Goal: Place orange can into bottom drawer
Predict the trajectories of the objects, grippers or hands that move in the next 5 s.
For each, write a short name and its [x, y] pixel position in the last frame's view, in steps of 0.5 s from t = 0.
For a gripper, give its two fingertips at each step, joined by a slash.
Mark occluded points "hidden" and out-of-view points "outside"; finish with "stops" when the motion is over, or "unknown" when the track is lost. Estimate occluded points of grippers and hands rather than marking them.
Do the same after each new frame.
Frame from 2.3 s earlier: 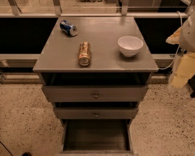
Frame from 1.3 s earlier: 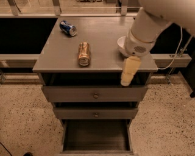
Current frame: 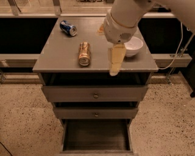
orange can: [84, 54] [84, 54] [84, 54] [84, 54] [84, 54] [84, 54] [84, 54] [84, 54] [84, 55] [85, 54] [99, 55]
robot gripper: [113, 75]/[97, 33] [115, 74]/[96, 33] [116, 67]/[87, 34] [109, 60]/[77, 36] [107, 57]/[72, 38] [105, 55]/[70, 40] [102, 55]/[69, 46] [97, 56]/[69, 53] [94, 59]/[73, 58] [94, 60]/[76, 58] [106, 63]/[88, 55]

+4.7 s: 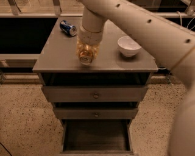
orange can: [87, 52] [105, 61] [126, 82] [125, 82] [123, 95] [119, 114] [112, 136] [113, 136] [113, 133] [110, 125] [106, 121]
robot gripper: [95, 58]/[77, 56] [111, 70]/[95, 61] [126, 93]/[117, 77] [125, 93]/[116, 78] [122, 105]/[115, 89] [116, 124]/[113, 108] [106, 141]/[110, 128] [107, 140]/[112, 128] [106, 137]/[111, 126] [103, 129]/[109, 118] [100, 125]/[105, 114]

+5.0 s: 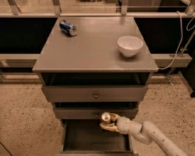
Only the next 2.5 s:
orange can: [106, 121] [106, 126] [104, 130] [101, 131] [107, 137] [115, 142]
robot gripper: [100, 125]/[105, 114] [101, 129]/[105, 120] [99, 133]/[104, 124] [96, 133]/[101, 125] [95, 137]/[102, 124] [94, 141]/[104, 122]

